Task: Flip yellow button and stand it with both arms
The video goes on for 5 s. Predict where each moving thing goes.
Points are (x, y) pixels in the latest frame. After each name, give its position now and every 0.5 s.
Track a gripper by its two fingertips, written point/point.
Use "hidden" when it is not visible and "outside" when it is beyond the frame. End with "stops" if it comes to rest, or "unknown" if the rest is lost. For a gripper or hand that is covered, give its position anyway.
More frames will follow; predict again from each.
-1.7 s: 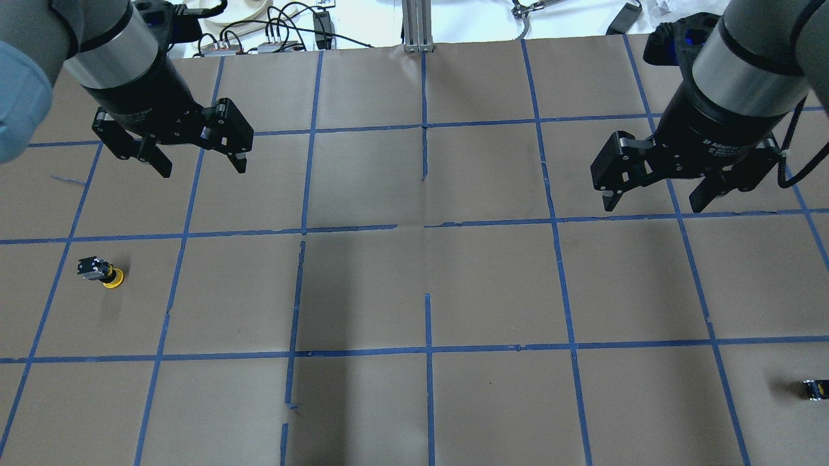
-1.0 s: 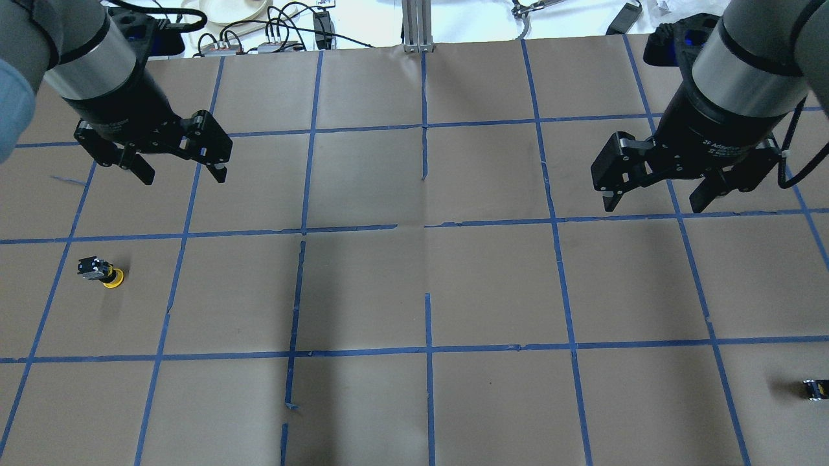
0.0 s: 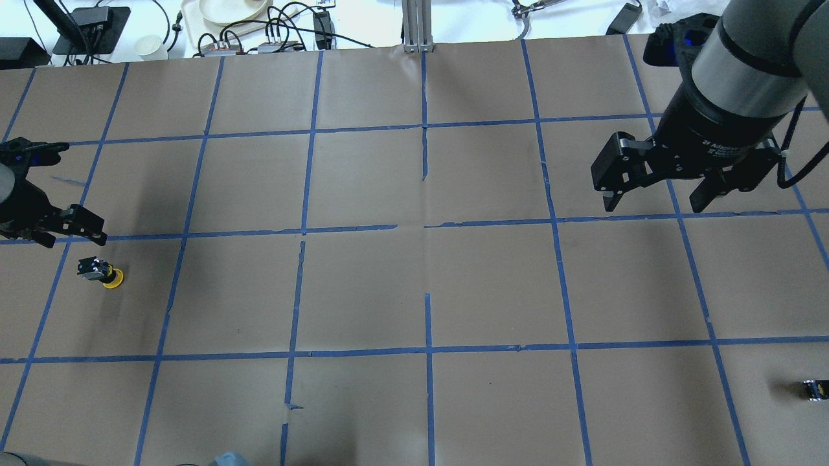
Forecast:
yellow push button: (101, 272) (101, 272) (101, 272) (101, 272) (102, 271) (108, 266) (114, 261) (206, 235) (318, 188) (398, 140) (442, 107)
robot's left gripper: (55, 243)/(103, 240) (56, 259)/(102, 254) (61, 272)/(103, 266) (71, 275)/(111, 267) (94, 266)/(118, 261) (89, 262)/(108, 259) (97, 250)/(115, 248) (211, 221)/(224, 215) (323, 177)/(334, 165) (405, 129)/(412, 106) (430, 103)/(434, 78)
robot's right gripper: (611, 205)/(691, 206) (609, 205)/(689, 206) (609, 205)/(689, 206) (609, 205)/(689, 206) (609, 205)/(688, 206) (608, 206)/(688, 208) (608, 204)/(688, 208) (570, 187)/(645, 209) (506, 144)/(560, 200) (494, 94)/(526, 167) (480, 64)/(501, 146)

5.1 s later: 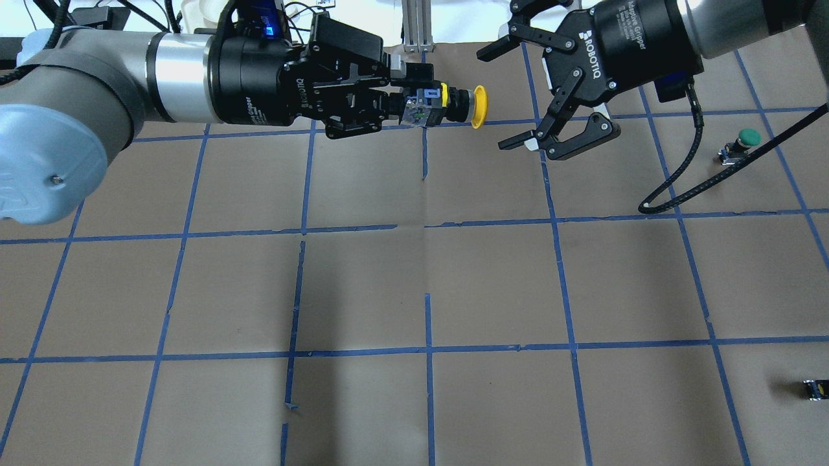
yellow push button: (444, 106) (451, 106) (451, 104) (452, 102) (451, 102) (446, 105) (441, 109) (451, 114) (512, 137) (595, 169) (674, 211)
robot's left gripper: (431, 102)/(436, 77) (438, 103)/(442, 77) (439, 100)/(443, 74) (439, 99)/(443, 73) (439, 97)/(443, 71) (439, 97)/(443, 70) (437, 102)/(442, 66) (425, 113)/(433, 53) (417, 125)/(433, 73) (375, 140)/(410, 103) (291, 144)/(343, 127)
robot's right gripper: (479, 62)/(500, 144) (475, 55)/(494, 142) (474, 76)/(492, 161) (473, 83)/(492, 171) (463, 85)/(478, 161) (456, 98)/(464, 142) (457, 98)/(464, 142) (462, 99)/(469, 138) (524, 126)/(537, 161) (622, 158)/(642, 185) (700, 207)/(726, 226)

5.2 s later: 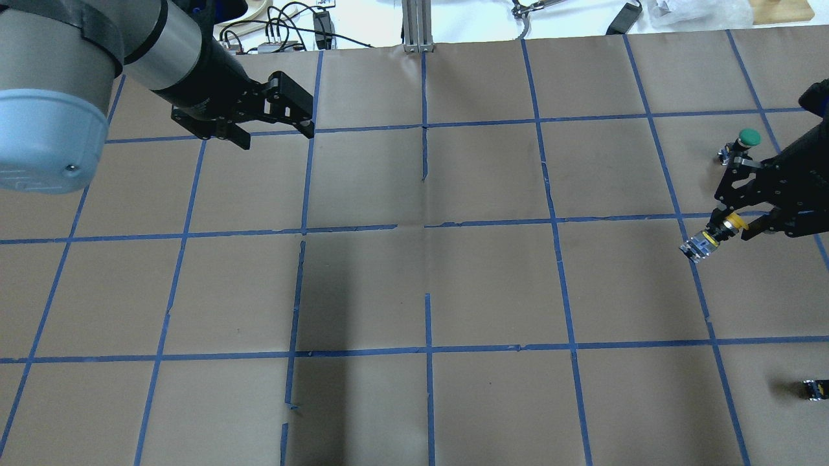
yellow push button: (714, 237) (743, 236) (771, 219) (782, 214) (784, 223) (778, 240) (776, 249) (776, 253) stops
robot's left gripper: (251, 143)/(309, 132) (192, 157)/(257, 153) (193, 159)/(258, 154) (194, 162)/(259, 158) (193, 162)/(259, 157) (190, 158)/(257, 153) stops
robot's right gripper: (714, 218)/(741, 233) (740, 220)/(766, 221) (771, 208)/(790, 199) (783, 207)/(796, 191) (784, 221)/(793, 202) (780, 240)/(787, 221) (778, 249)/(785, 230) (778, 254)/(785, 234) (780, 264)/(794, 225) (795, 261)/(816, 221) (813, 237)/outside

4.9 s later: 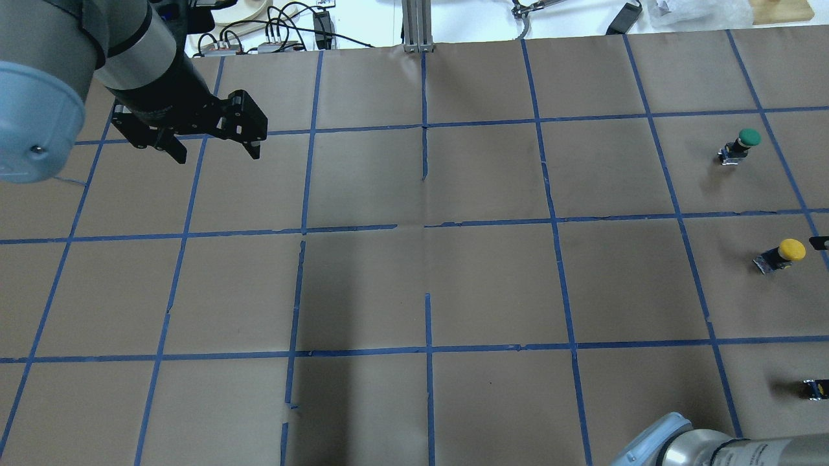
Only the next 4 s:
robot's right gripper: (813, 242)/outside (802, 223)/outside (775, 194)/outside (713, 165)/(782, 191) (625, 166)/(700, 188) (599, 182)/(675, 199) (597, 197)/(672, 204) (592, 166)/(666, 172) (595, 157)/(672, 164)

